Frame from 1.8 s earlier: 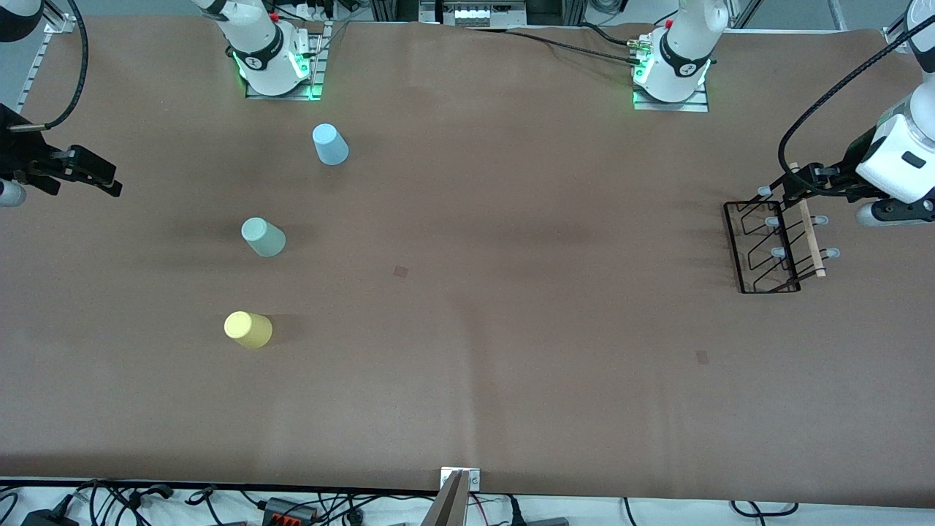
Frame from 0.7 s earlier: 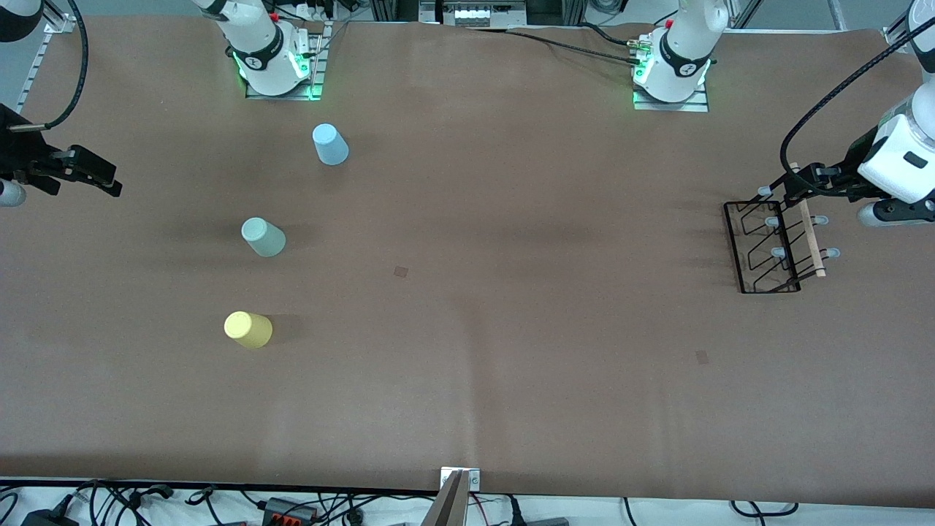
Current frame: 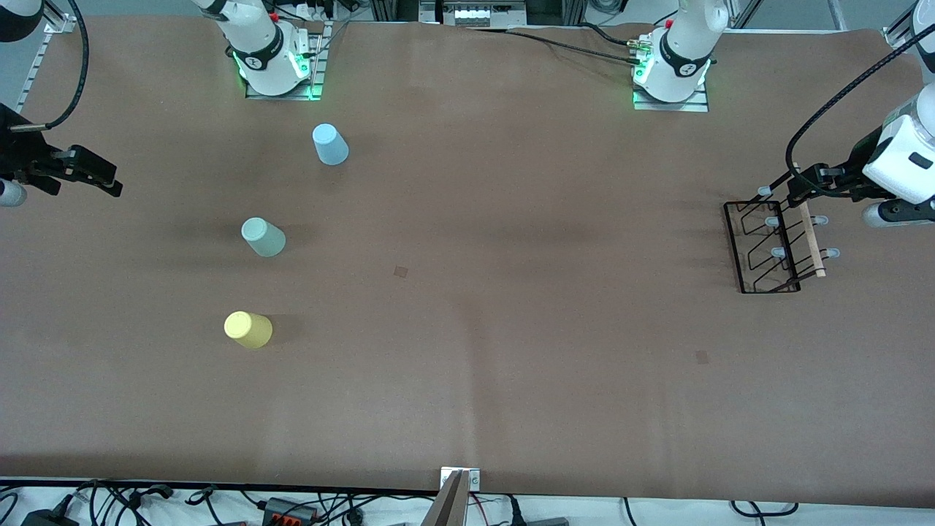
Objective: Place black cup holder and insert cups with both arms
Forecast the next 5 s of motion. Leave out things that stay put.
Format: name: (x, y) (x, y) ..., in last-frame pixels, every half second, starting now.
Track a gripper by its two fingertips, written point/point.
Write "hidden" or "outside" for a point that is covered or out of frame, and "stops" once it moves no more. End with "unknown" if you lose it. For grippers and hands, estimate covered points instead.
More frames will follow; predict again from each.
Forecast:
black wire cup holder with wooden handle: (776, 238) (776, 238) (776, 238) (776, 238) (776, 238) (776, 238) (776, 238) (776, 238) (761, 234) (670, 227) (577, 222)
robot's left gripper: (792, 202)/(850, 197) (789, 204)/(847, 199) (817, 232)/(870, 233) (821, 245)/(869, 249) (805, 224)/(846, 228) (798, 210)/(831, 214) (793, 211)/(814, 213) (796, 212)/(803, 213) (780, 211)/(787, 211) (702, 210)/(709, 210) (574, 201)/(581, 201)
robot's right gripper: (60, 190)/(117, 192) (60, 190)/(117, 192) (60, 190)/(117, 192) (61, 191)/(118, 192) (109, 211)/(162, 210) (119, 217)/(170, 216) (135, 225)/(184, 224) (153, 234)/(200, 233) (169, 239)/(214, 237) (181, 234)/(225, 233) (207, 236)/(248, 235)

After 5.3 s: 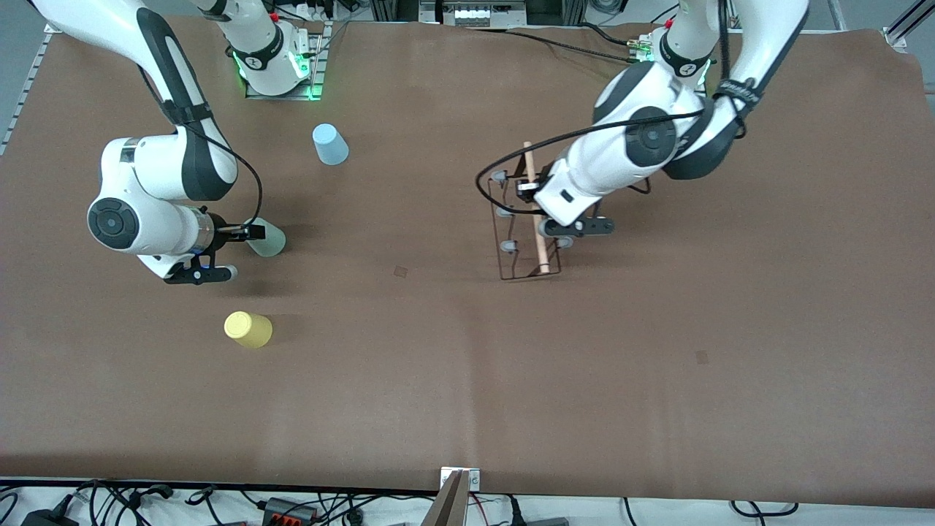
black wire cup holder with wooden handle: (529, 221) (500, 217) (492, 217) stops
pale green cup: (263, 237) (263, 237) (263, 237) (263, 237) (263, 237) (263, 237) (259, 240) (276, 237) (334, 218) (392, 192) (427, 171)
robot's left gripper: (527, 198)/(534, 198) (494, 194)/(501, 194) (486, 197)/(493, 197) (482, 195)/(489, 195) (481, 193)/(499, 193) (576, 199)/(600, 197) (686, 229)/(724, 226) (736, 205)/(789, 200) (770, 202)/(824, 191) (785, 190)/(838, 182) (783, 184)/(835, 176)
robot's right gripper: (218, 237)/(258, 235) (222, 235)/(261, 232) (227, 229)/(266, 227) (231, 230)/(269, 228) (238, 231)/(275, 230) (240, 232)/(274, 231) (243, 236)/(269, 235) (239, 235)/(269, 230) (316, 210)/(348, 205) (372, 179)/(403, 172) (408, 158)/(438, 149)

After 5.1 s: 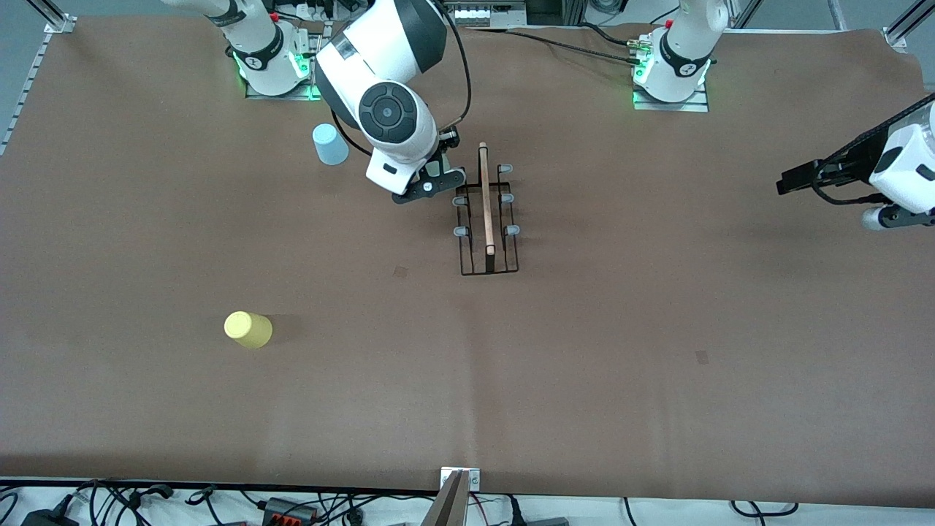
pale green cup: (434, 167) (451, 167) hidden hidden hidden hidden hidden (460, 184) stops
robot's right gripper: (411, 159)/(440, 150) (423, 166)/(451, 157) (431, 166)/(459, 157) (435, 168)/(463, 159) (438, 172)/(465, 163) (437, 175)/(464, 167) (438, 179)/(477, 168) (424, 181)/(466, 171) (303, 228)/(352, 232) (228, 283)/(274, 295) (215, 314)/(259, 317)

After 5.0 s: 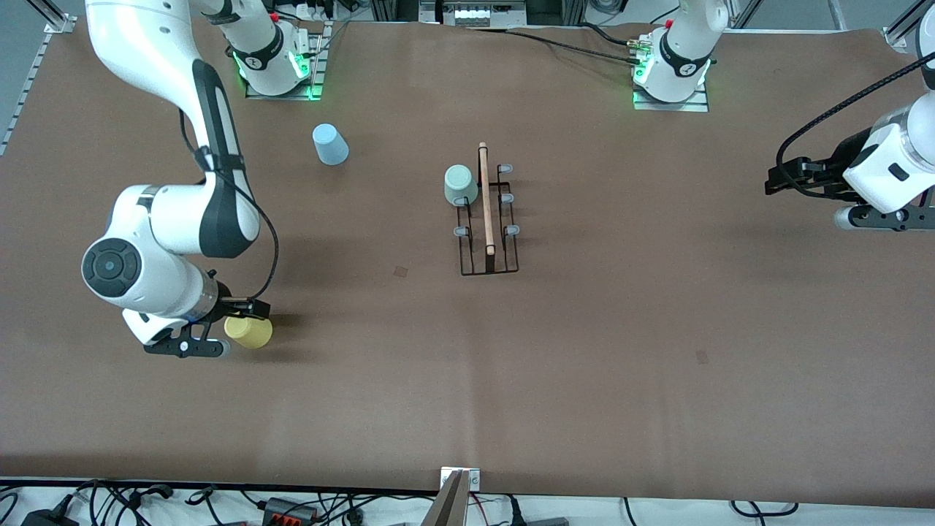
yellow cup: (248, 329) (248, 329) (248, 329) (248, 329) (248, 329) (248, 329) (254, 326) (271, 315) (329, 288) (415, 258) (453, 246)
robot's left gripper: (769, 189)/(823, 190) (769, 189)/(823, 190) (775, 195)/(830, 196) stops
robot's right gripper: (215, 311)/(259, 315) (215, 327)/(256, 327) (219, 331)/(259, 330) (216, 332)/(256, 329) (216, 332)/(256, 328) (220, 331)/(258, 327) (229, 333)/(256, 328) (240, 319)/(268, 313) (299, 291)/(331, 287) (388, 251)/(421, 250) (435, 243)/(467, 244)

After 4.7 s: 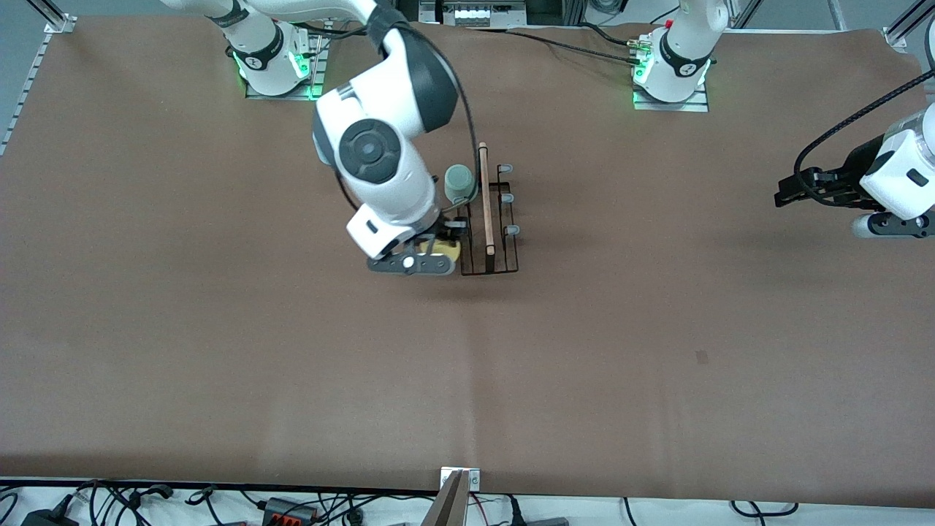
yellow cup: (443, 248) (459, 244) stops
robot's right gripper: (418, 242)/(451, 243) (437, 244)/(468, 245) (443, 242)/(474, 242) (444, 237)/(474, 238) (442, 235)/(473, 236) (442, 236)/(472, 237) (443, 240)/(473, 240) (446, 240)/(475, 241) (438, 242)/(481, 243) (412, 241)/(459, 244) (356, 241)/(407, 246)

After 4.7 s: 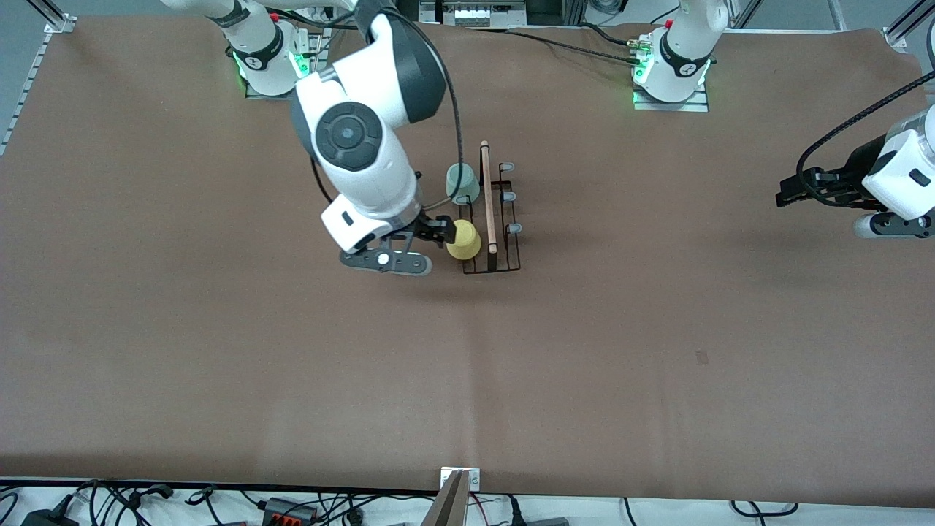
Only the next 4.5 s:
robot's right gripper: (390, 238)/(439, 243) (341, 245)/(393, 250) (308, 247)/(361, 253) (250, 241)/(304, 250) (176, 259)/(229, 269) (124, 283)/(176, 291) (81, 274)/(135, 277) (53, 255)/(110, 254) (48, 219)/(107, 220) (61, 202)/(119, 203)

